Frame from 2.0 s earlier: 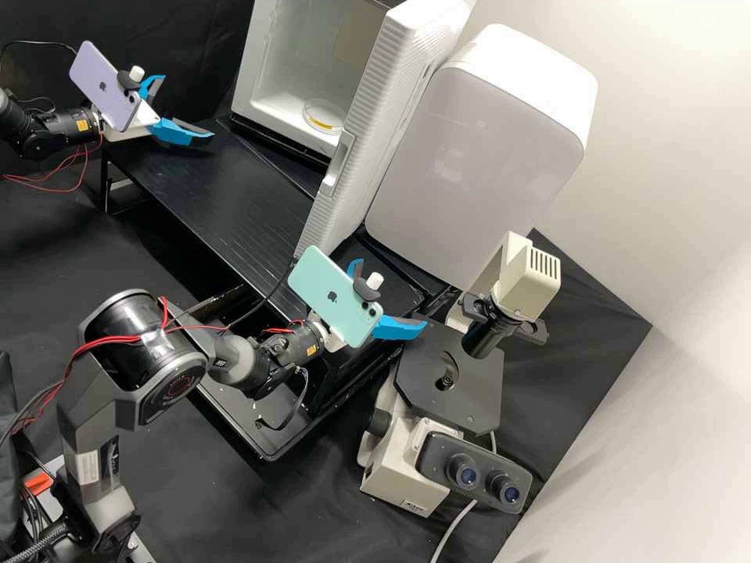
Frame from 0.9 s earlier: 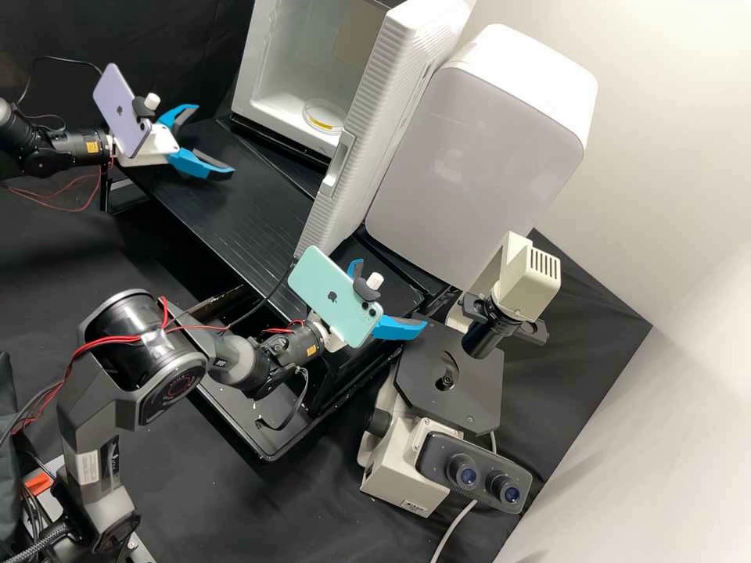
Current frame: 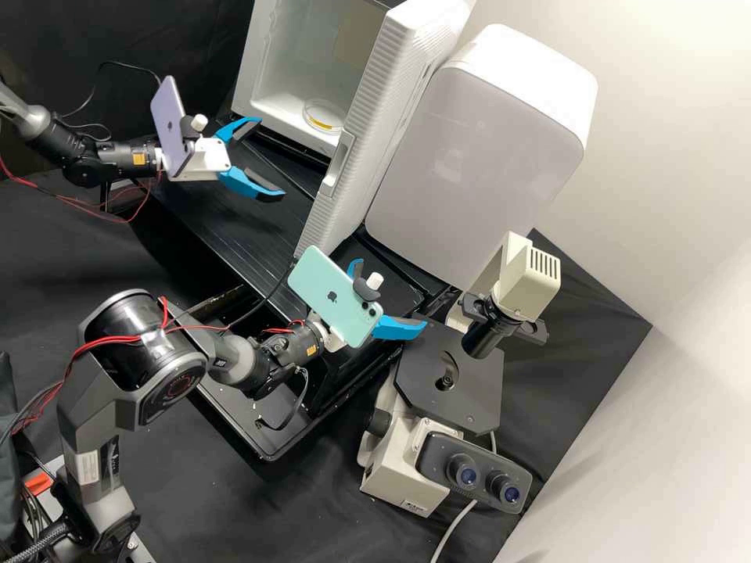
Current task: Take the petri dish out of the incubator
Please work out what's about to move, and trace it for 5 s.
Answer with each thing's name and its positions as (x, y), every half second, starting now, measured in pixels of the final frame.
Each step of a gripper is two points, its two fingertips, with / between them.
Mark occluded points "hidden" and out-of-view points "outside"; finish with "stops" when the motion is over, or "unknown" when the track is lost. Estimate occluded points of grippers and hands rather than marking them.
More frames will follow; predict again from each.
robot's left gripper: (276, 195)/(250, 125) (318, 175)/(285, 112) (334, 154)/(291, 95) (346, 145)/(298, 92) (348, 143)/(297, 95) (340, 147)/(289, 100) (341, 145)/(289, 100) (344, 131)/(290, 93) (341, 139)/(287, 91) (341, 137)/(285, 85) (349, 142)/(295, 100)

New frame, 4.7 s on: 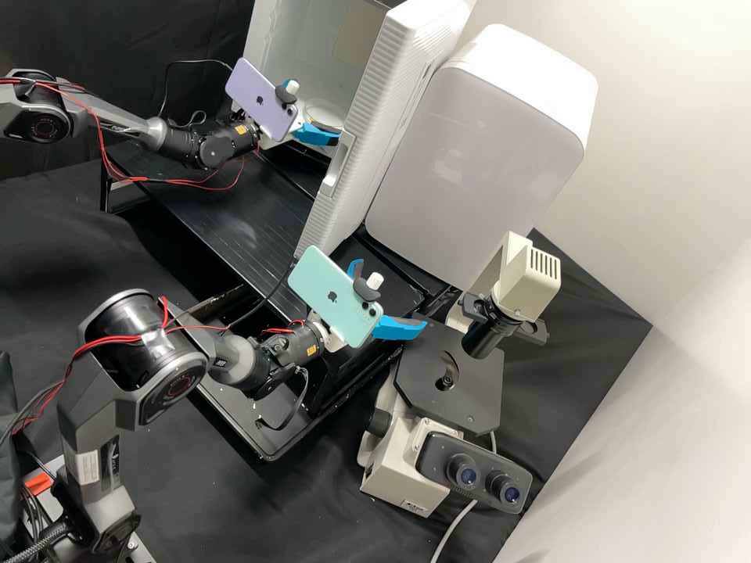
robot's left gripper: (341, 136)/(285, 86) (352, 140)/(297, 101) (348, 142)/(293, 100) (345, 136)/(286, 95) (340, 127)/(296, 97) (334, 119)/(308, 101) (335, 119)/(308, 101) (335, 121)/(309, 103) stops

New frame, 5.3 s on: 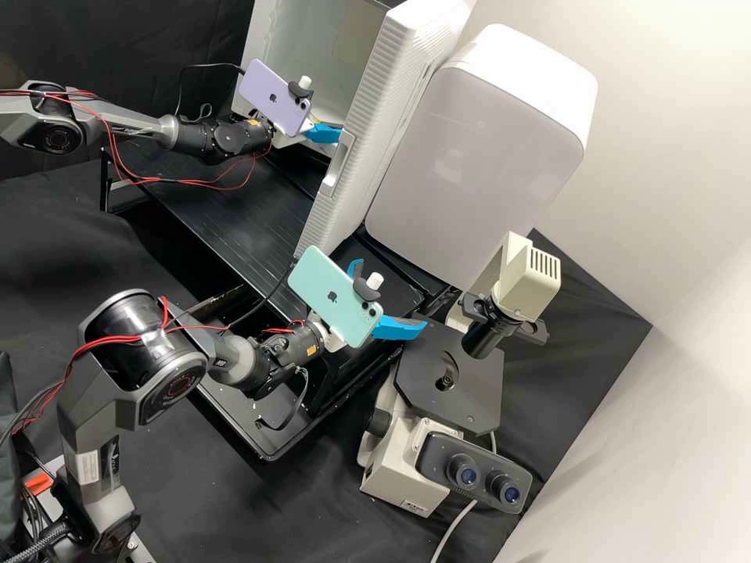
clear petri dish: (325, 116) (320, 119) (314, 122) (305, 144) (277, 199) (237, 221) (232, 219) (238, 215) (244, 211) stops
robot's left gripper: (338, 128)/(313, 109) (338, 129)/(313, 111) (335, 130)/(310, 111) (318, 160)/(298, 132) (284, 215)/(273, 184) (241, 236)/(235, 203) (234, 236)/(228, 204) (245, 229)/(236, 198) (251, 226)/(241, 196) (251, 245)/(228, 178) (253, 241)/(227, 164)

